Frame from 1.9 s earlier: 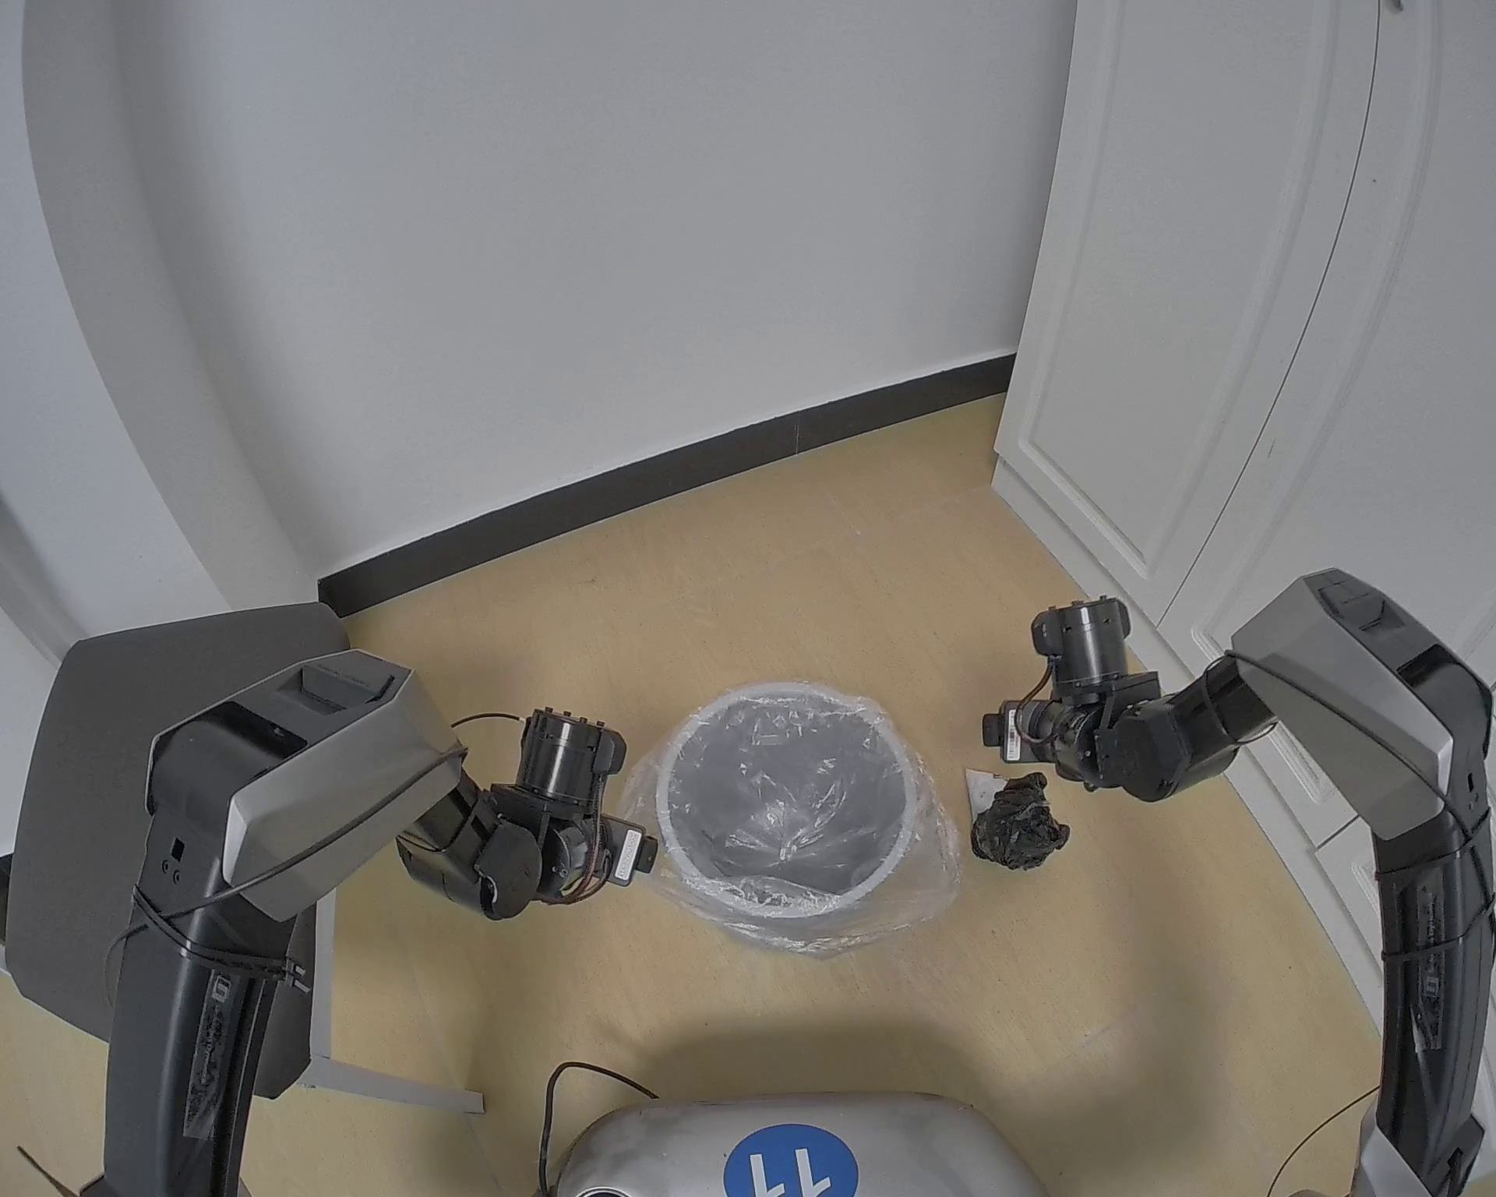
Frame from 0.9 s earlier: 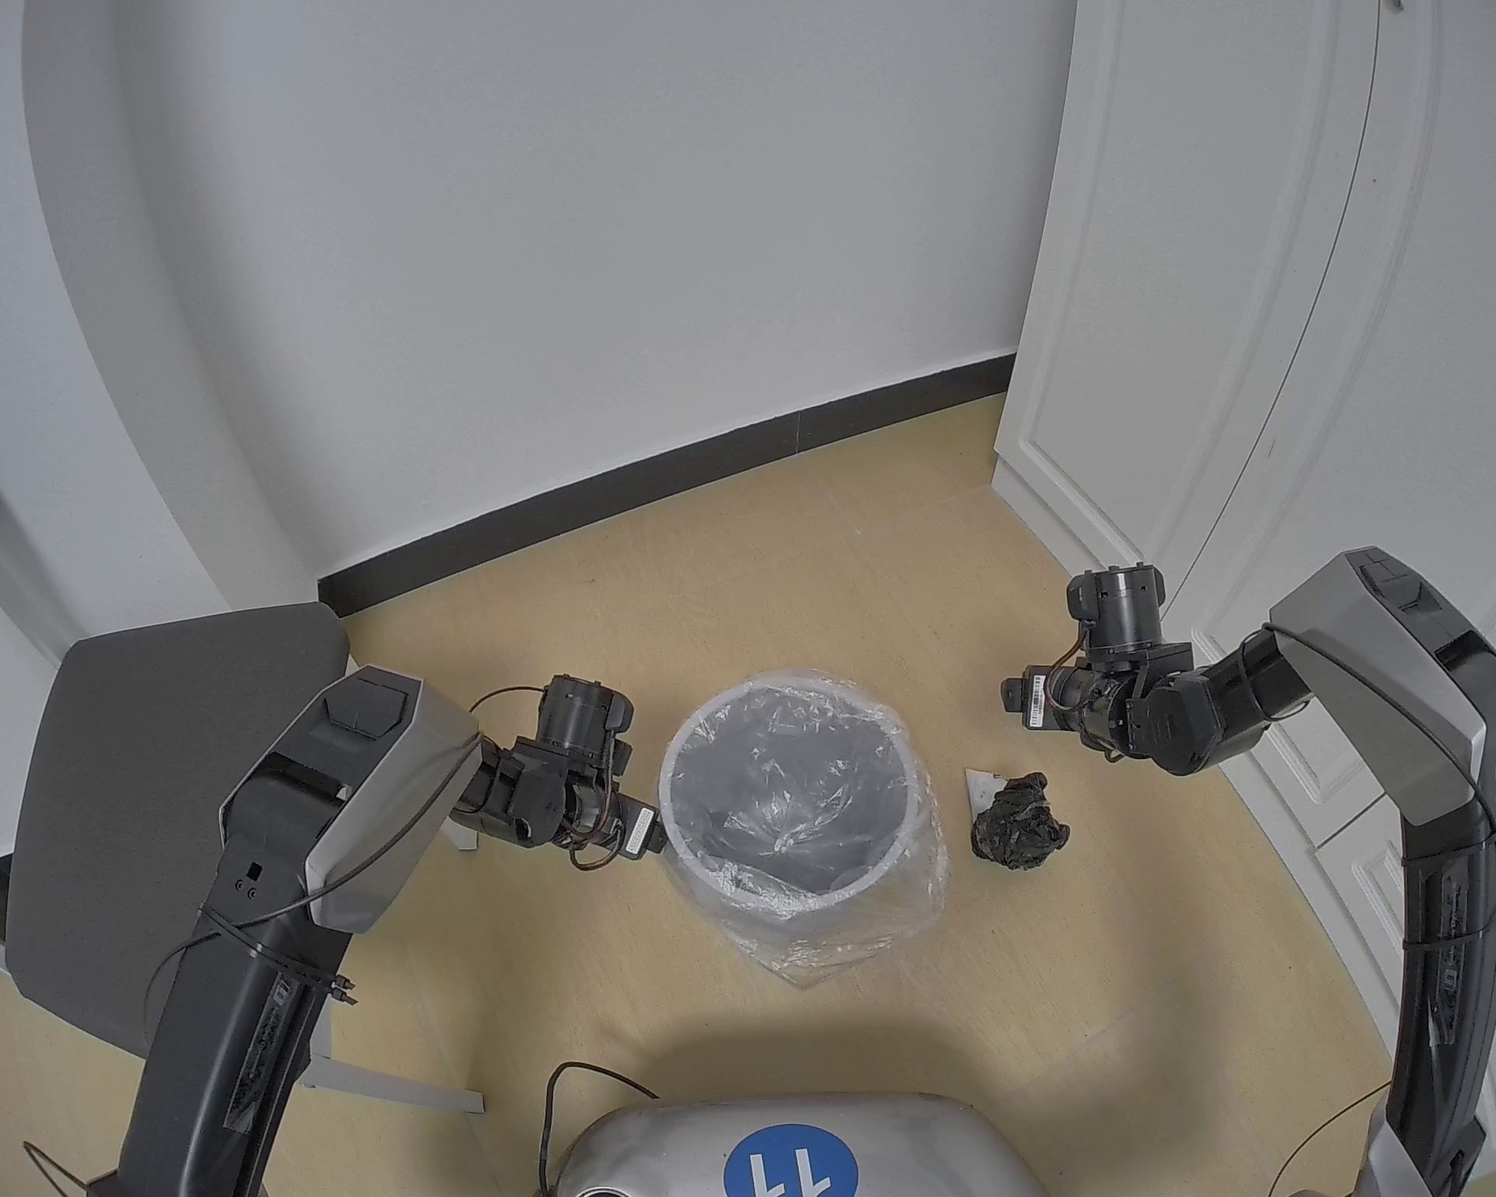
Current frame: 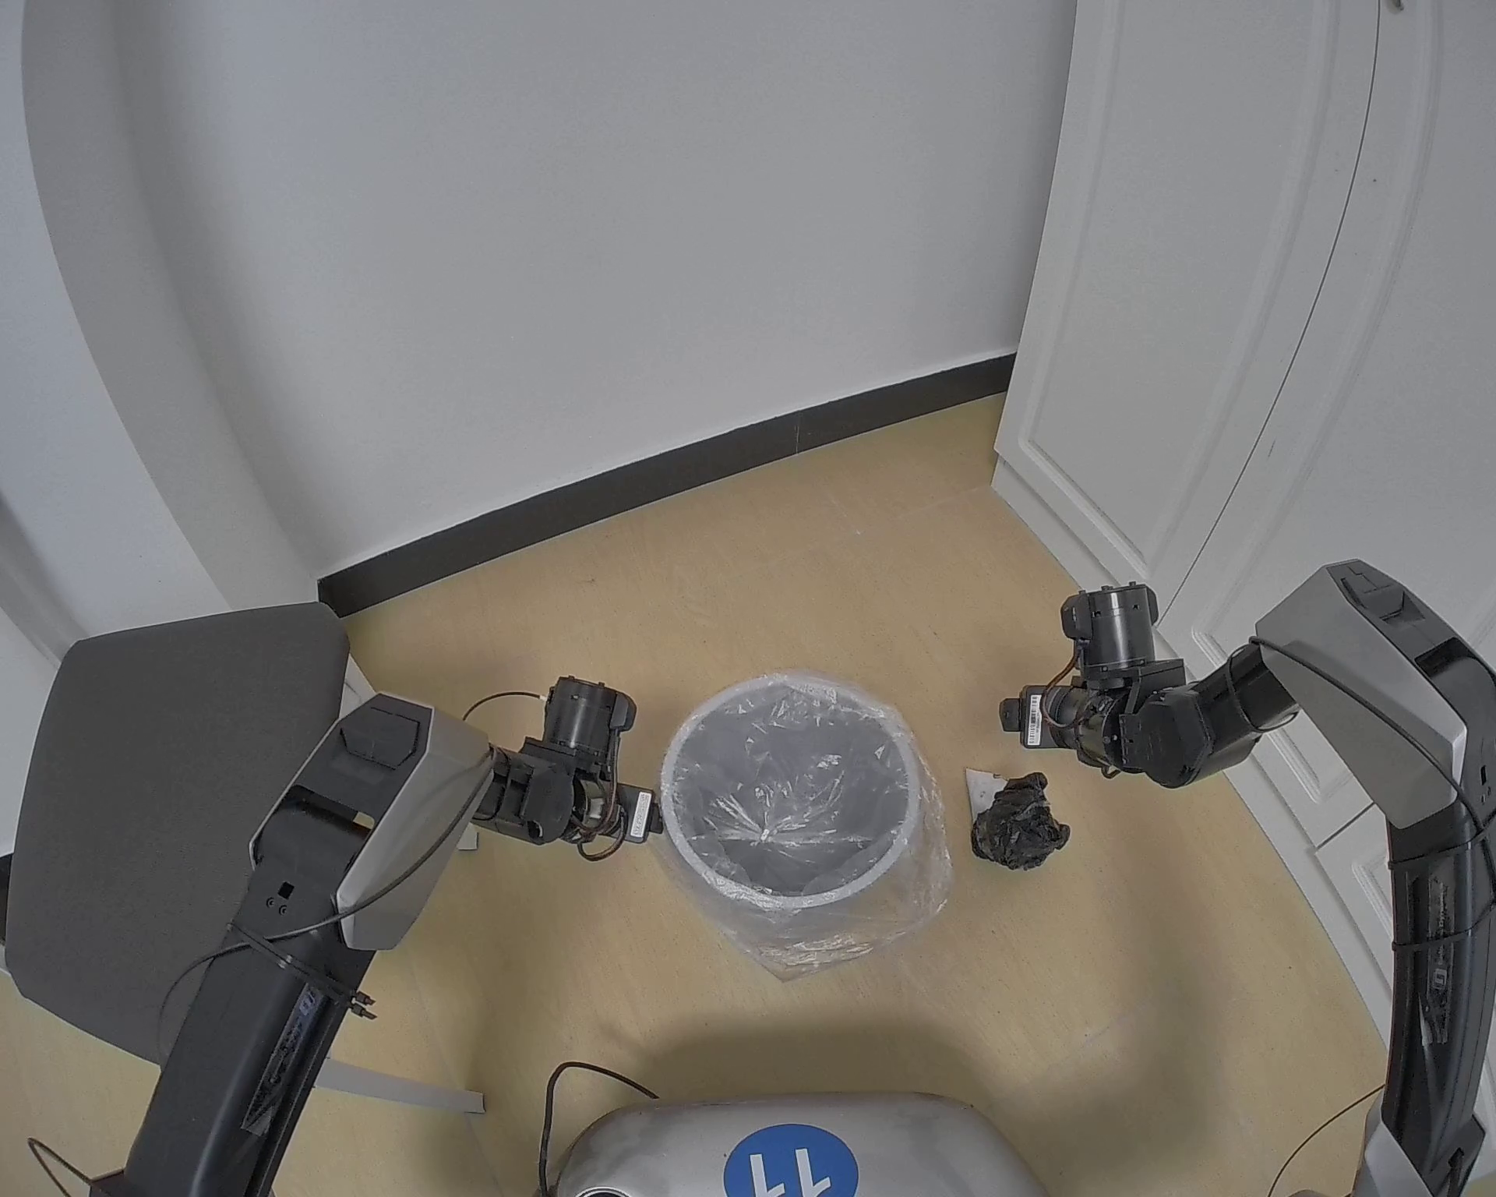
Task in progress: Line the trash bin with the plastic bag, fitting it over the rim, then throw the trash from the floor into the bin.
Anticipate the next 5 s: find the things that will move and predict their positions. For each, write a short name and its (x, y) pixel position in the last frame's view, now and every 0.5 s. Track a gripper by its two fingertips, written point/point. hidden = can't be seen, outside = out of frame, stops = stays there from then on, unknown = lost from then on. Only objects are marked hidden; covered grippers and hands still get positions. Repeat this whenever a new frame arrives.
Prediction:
robot's left gripper: (571, 793)/(657, 813) (538, 796)/(631, 819) (505, 747)/(609, 772) (452, 701)/(569, 727) (395, 703)/(521, 714) (430, 722)/(571, 722) (425, 704)/(571, 707) (413, 689)/(560, 693) (404, 675)/(553, 680) stops
robot's right gripper: (1009, 708)/(1104, 707) (1011, 710)/(1106, 709) (963, 715)/(1065, 714) (917, 682)/(1026, 690) (908, 821)/(1019, 785) (802, 957)/(907, 909) (813, 940)/(912, 901) (816, 913)/(909, 868) (828, 908)/(904, 837) (853, 906)/(923, 833) (863, 904)/(932, 830)

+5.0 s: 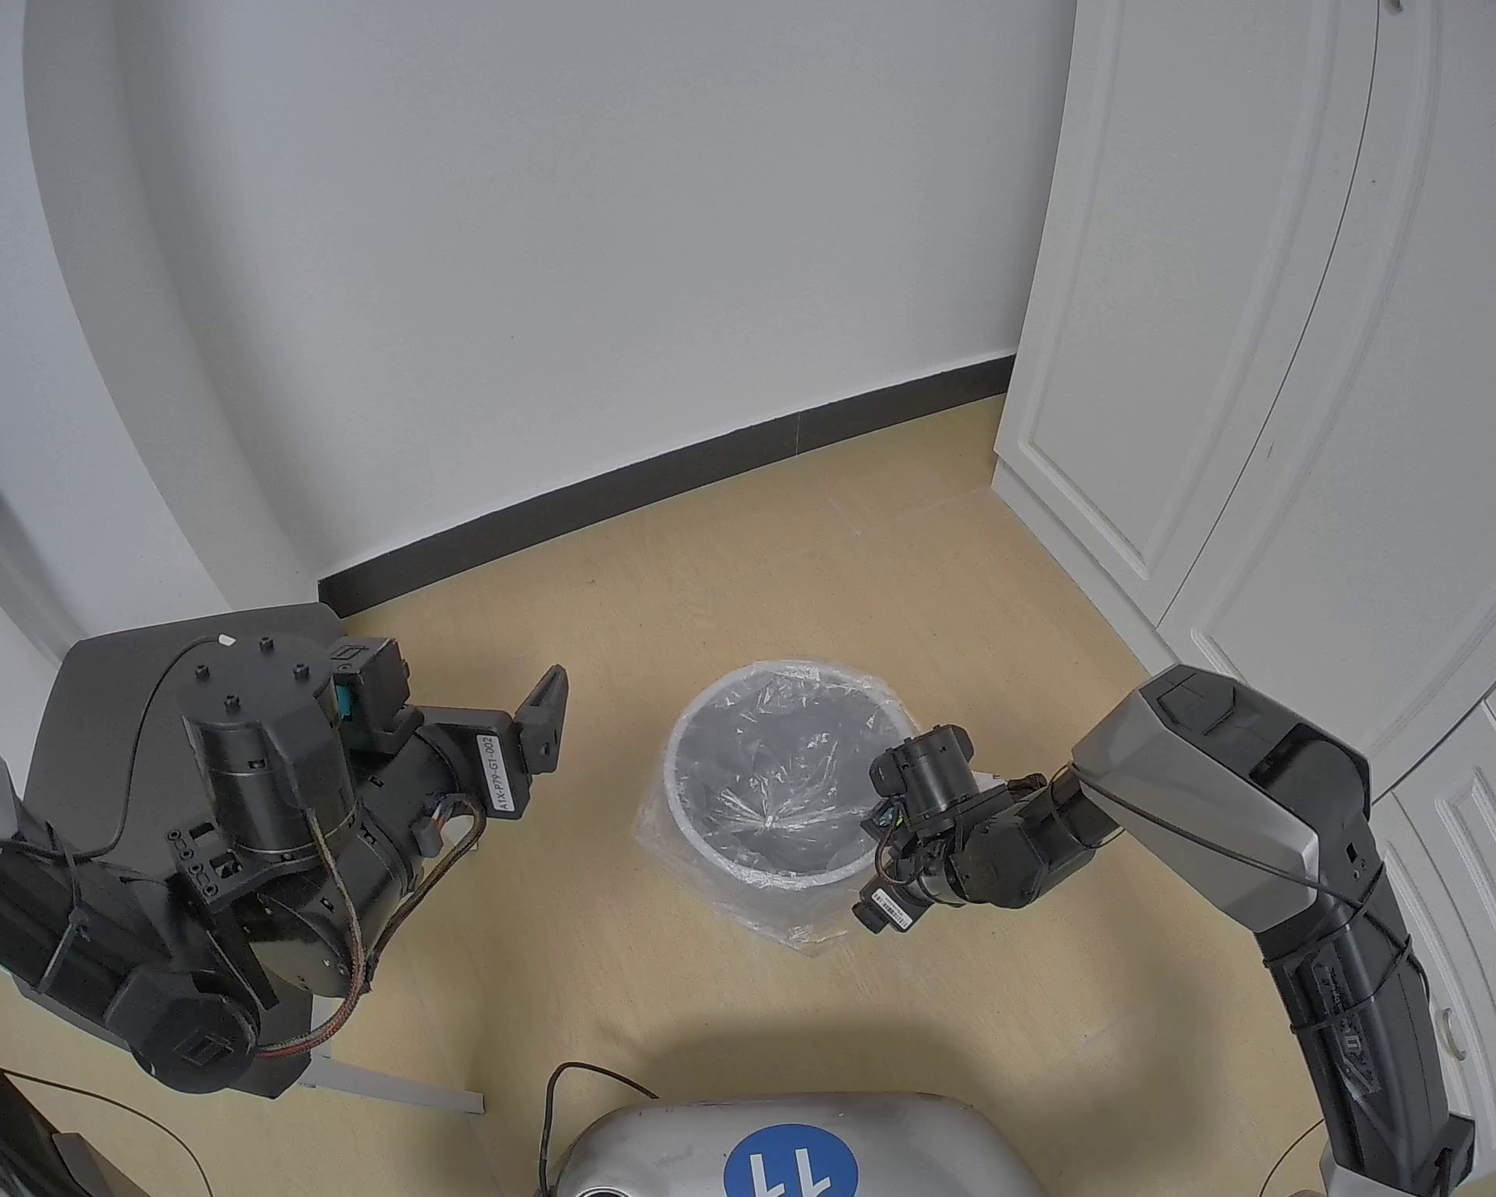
robot's left gripper: (405, 671)/(554, 675) (404, 674)/(554, 680) (404, 676)/(554, 683) (405, 676)/(555, 683) (404, 674)/(555, 682) (393, 663)/(544, 670) (394, 662)/(545, 670) (393, 663)/(543, 669) (390, 661)/(539, 667) (368, 631)/(520, 633) (328, 592)/(480, 585)
robot's right gripper: (863, 904)/(932, 830) (849, 892)/(924, 824) (894, 877)/(897, 873) (917, 877)/(920, 873) (880, 910)/(945, 831) (932, 892)/(994, 812) (950, 863)/(1011, 787) (921, 824)/(981, 751) (910, 834)/(969, 761) (943, 827)/(1011, 751) (978, 752)/(1057, 684)

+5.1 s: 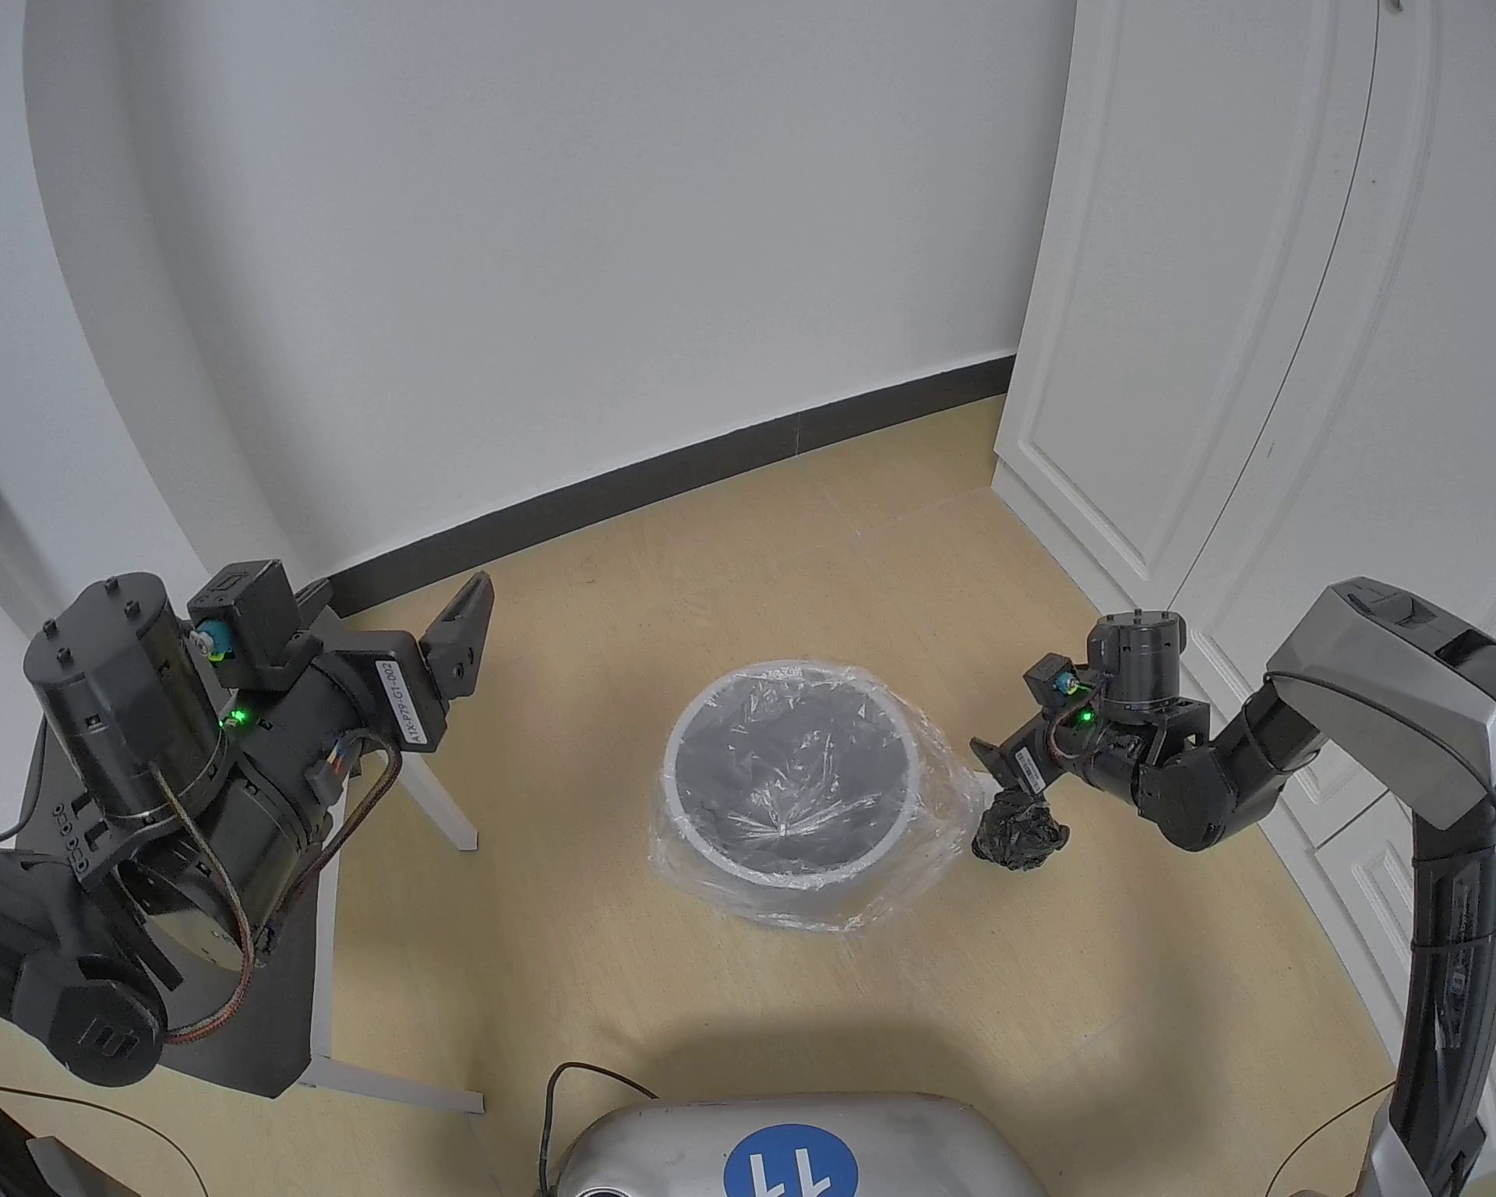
robot's left gripper: (327, 591)/(479, 583) (334, 596)/(486, 591) (337, 602)/(489, 598) (341, 607)/(493, 604) (341, 608)/(493, 605) (359, 626)/(514, 631) (389, 643)/(549, 656) (397, 645)/(558, 659) (403, 651)/(563, 666) (412, 669)/(570, 687) (409, 669)/(567, 687)
robot's right gripper: (978, 741)/(1058, 674) (969, 694)/(1047, 641) (934, 746)/(1003, 697) (907, 807)/(972, 755) (919, 824)/(985, 770) (970, 814)/(1050, 761) (991, 796)/(1077, 767) (988, 777)/(1071, 775) (976, 728)/(1053, 751) (978, 767)/(1052, 792) (979, 787)/(1053, 812)

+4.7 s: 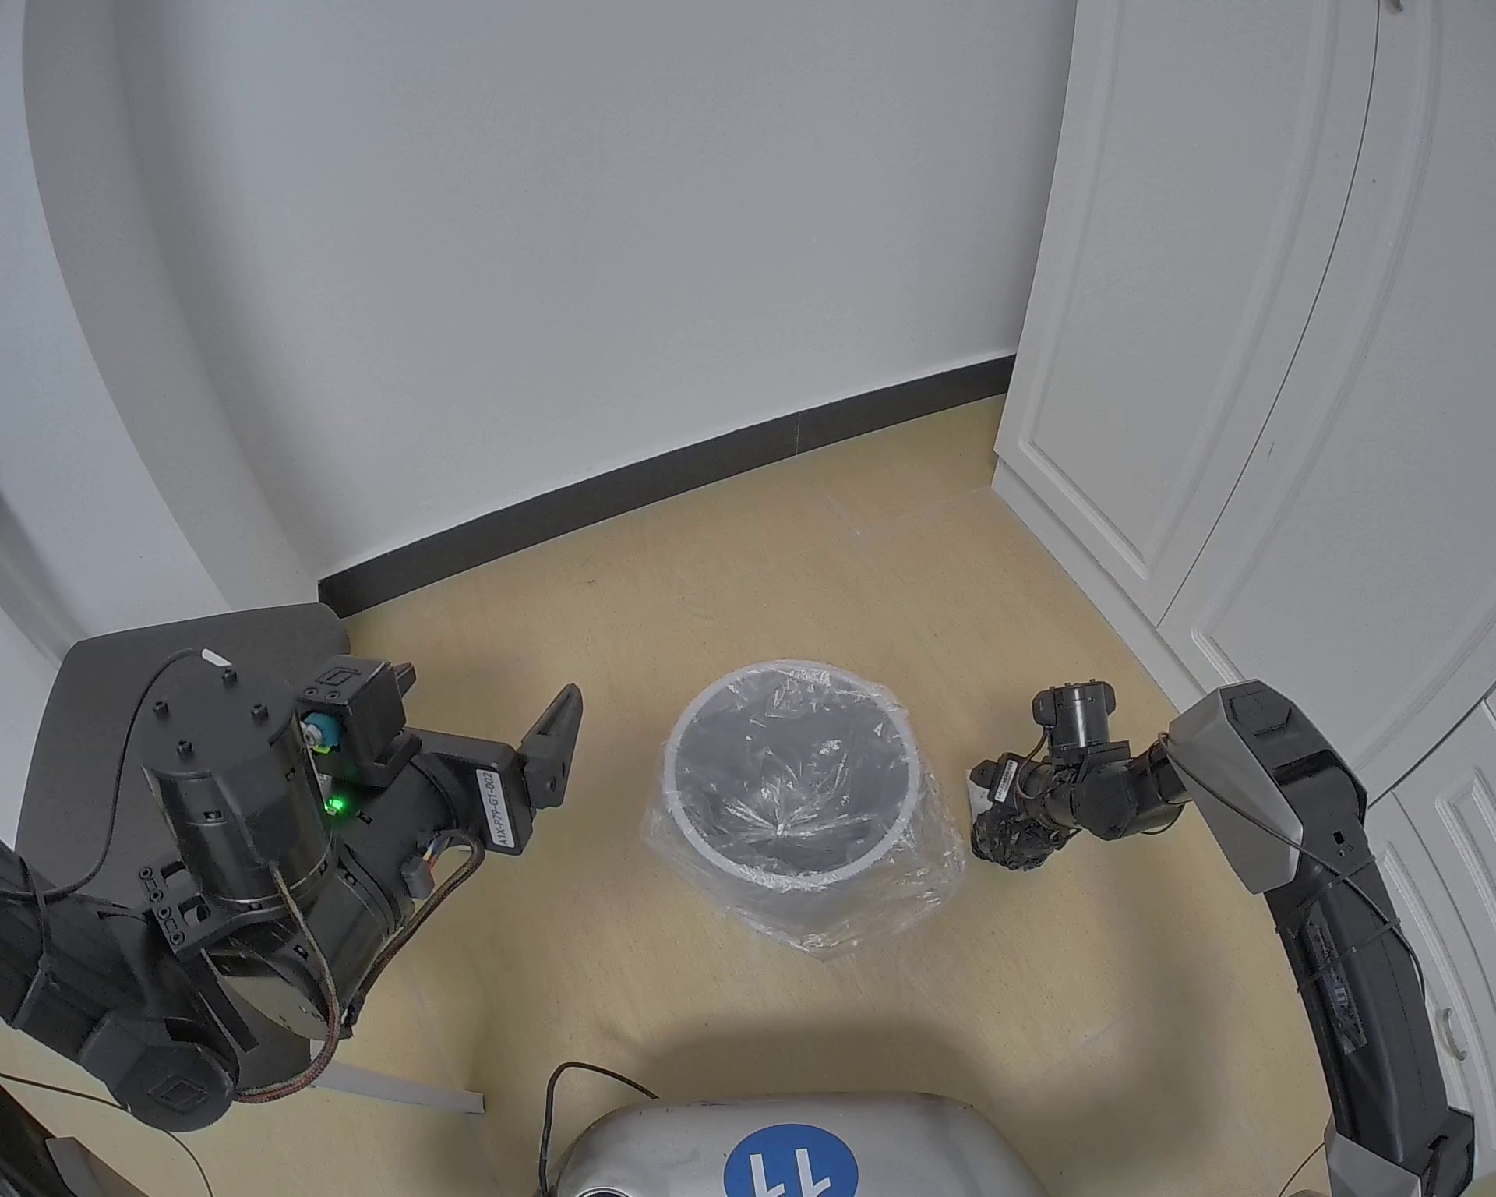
crumpled black and white trash: (1017, 821) (1016, 821) (1015, 821) (1014, 821) (951, 764) (887, 708) (823, 652) (795, 748) (801, 797) (817, 806) (820, 806)
robot's left gripper: (411, 675)/(568, 694) (410, 667)/(569, 684) (416, 669)/(575, 687) (419, 669)/(578, 687) (418, 668)/(578, 688) (410, 649)/(572, 670) (407, 644)/(569, 664) stops
robot's right gripper: (978, 775)/(1052, 800) (979, 788)/(1053, 812) (978, 788)/(1053, 812) (990, 792)/(1042, 808) (1027, 782)/(1031, 783) (1034, 619)/(1039, 621) (860, 579)/(866, 582) (799, 689)/(805, 690) (800, 753)/(805, 755) (811, 762)/(817, 763) (826, 761)/(830, 762)

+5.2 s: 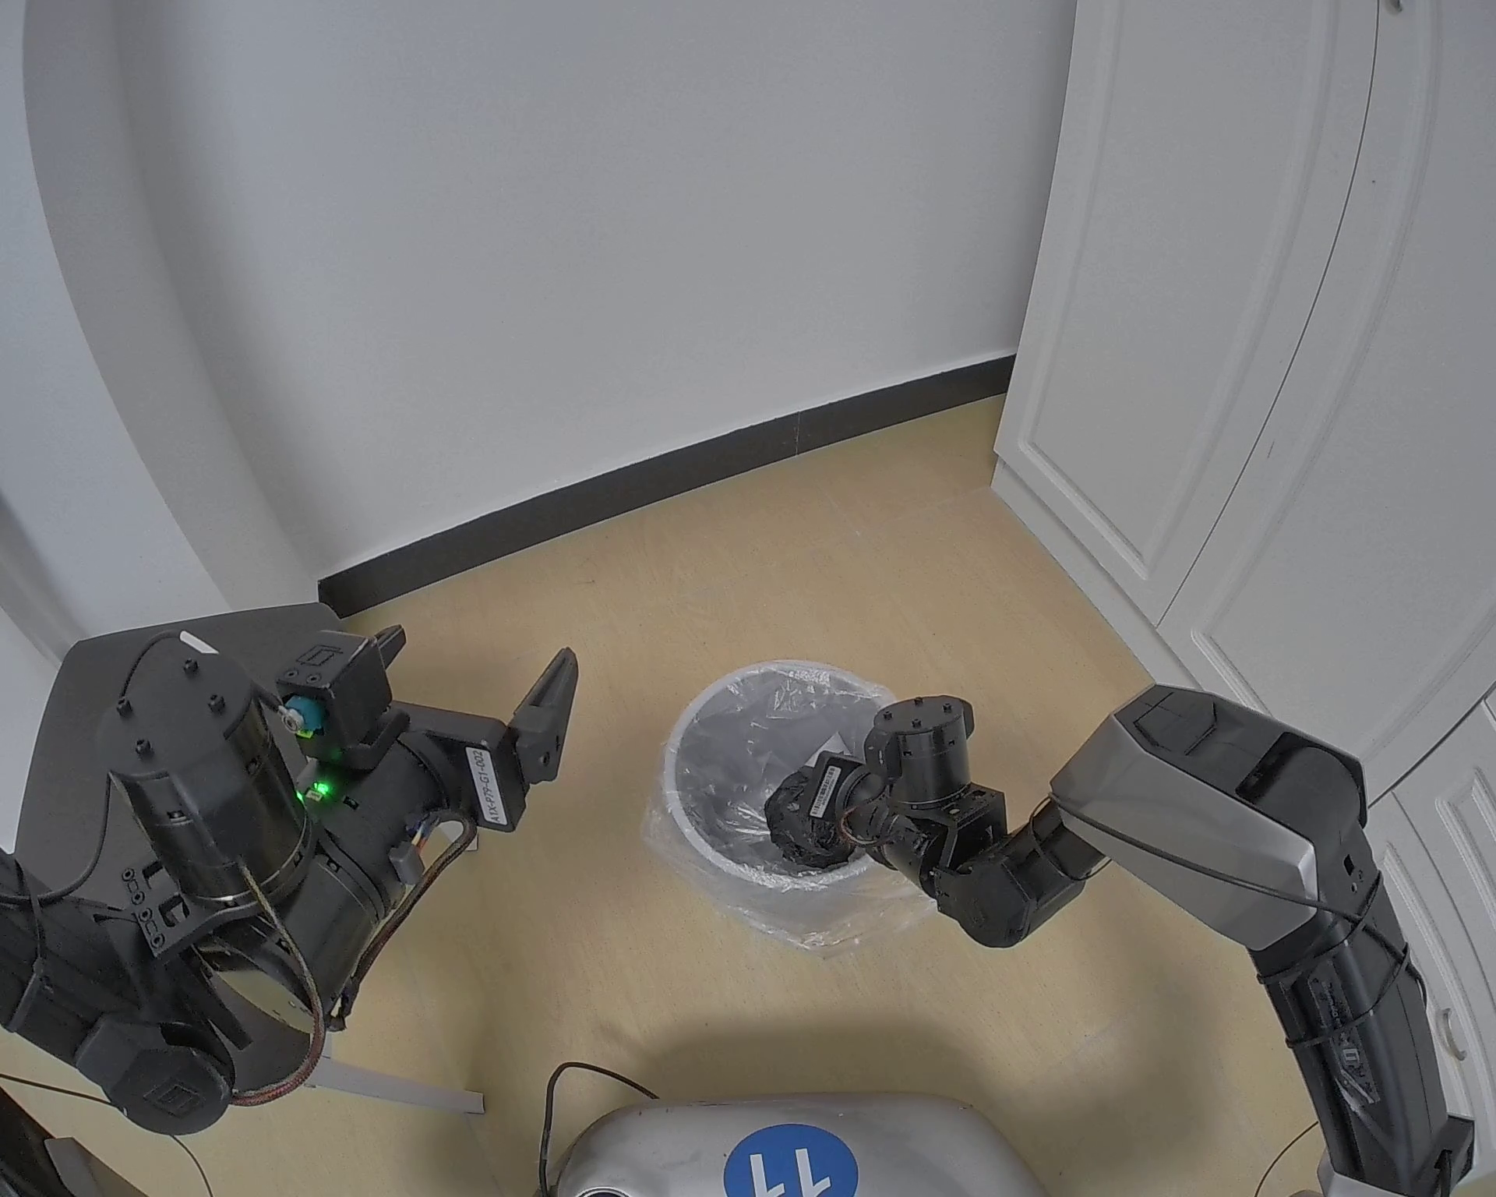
robot's left gripper: (400, 637)/(563, 658) (400, 637)/(562, 658) (399, 636)/(562, 657) (395, 633)/(558, 654) (369, 590)/(536, 606) (151, 419)/(318, 417) (29, 389)/(167, 359) outside/(114, 398) outside/(46, 406) outside outside
robot's right gripper: (827, 762)/(833, 764) (793, 756)/(865, 774) (784, 745)/(875, 768) (795, 717)/(891, 739) (889, 652)/(998, 655) (1102, 621)/(1219, 619) (1276, 469)/(1378, 498) (1367, 441)/(1458, 474) (1485, 498)/outside outside outside

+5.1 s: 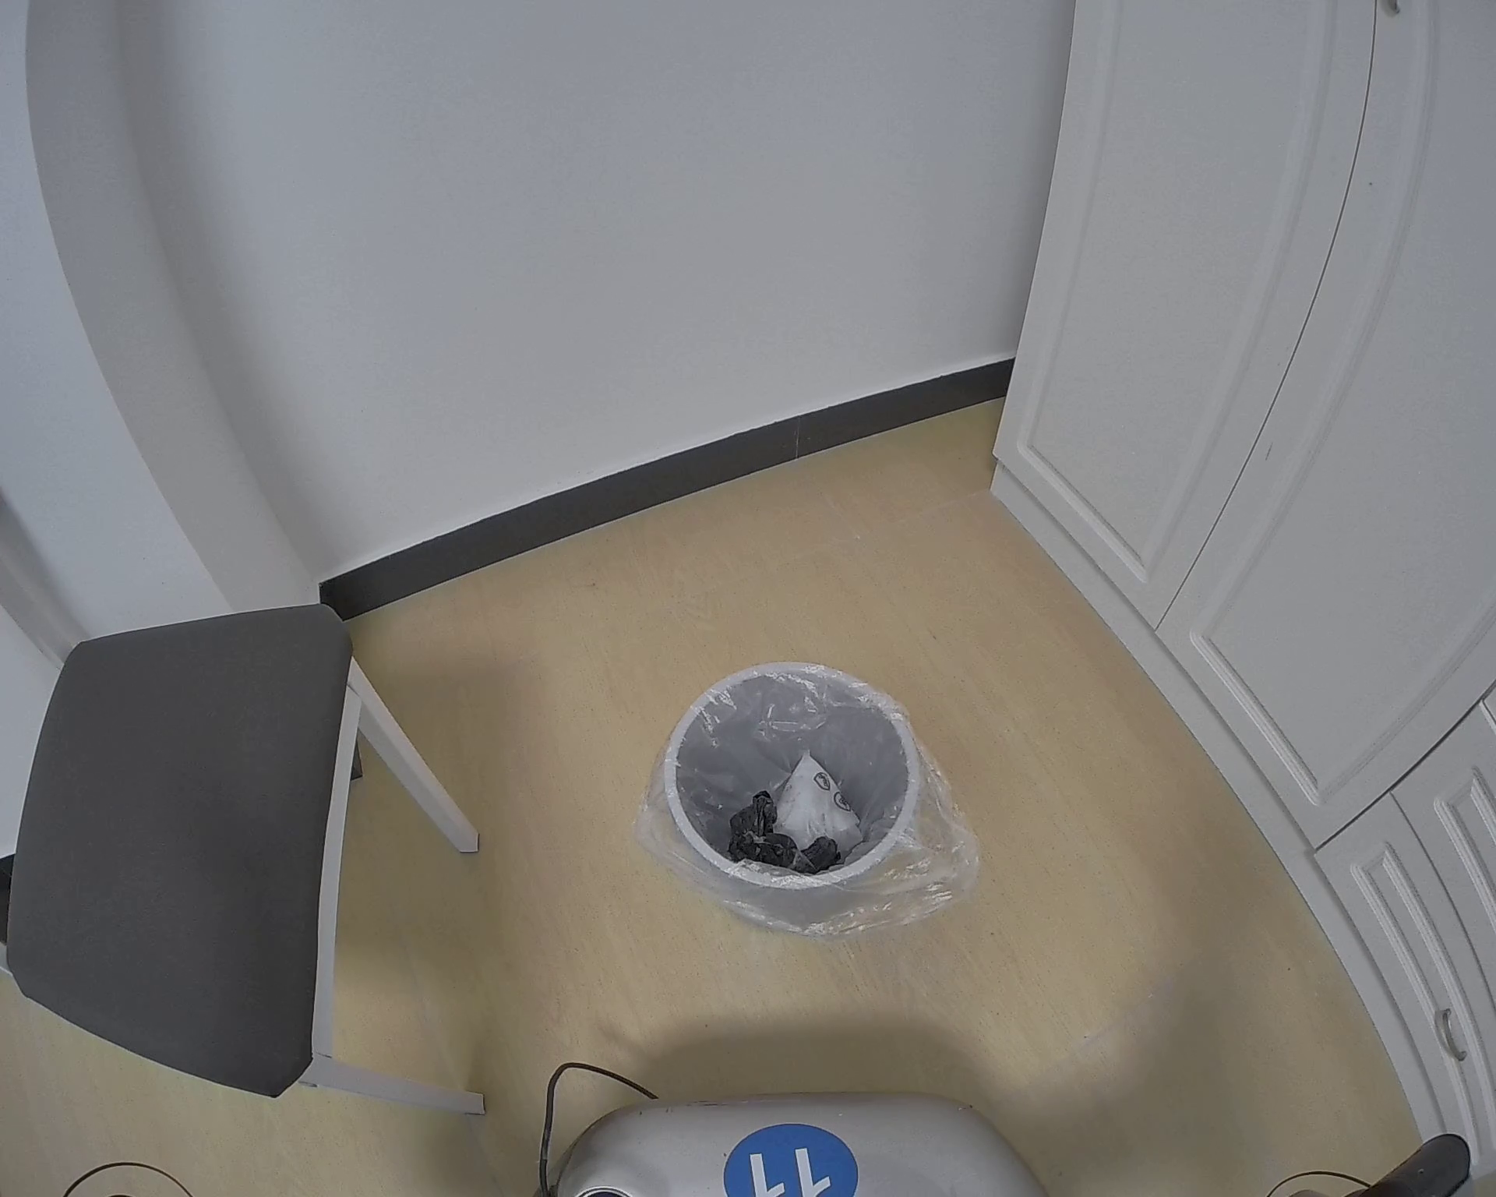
robot's left gripper: outside outside outside outside/(5, 927) (13, 977)/(116, 1014) (58, 1004)/(165, 1056) (50, 989)/(163, 1050) (71, 1003)/(182, 1066) stops
robot's right gripper: outside outside outside outside outside outside outside (1440, 970)/outside (1423, 986)/outside (1409, 1002)/(1494, 938) (1407, 1003)/(1483, 958)

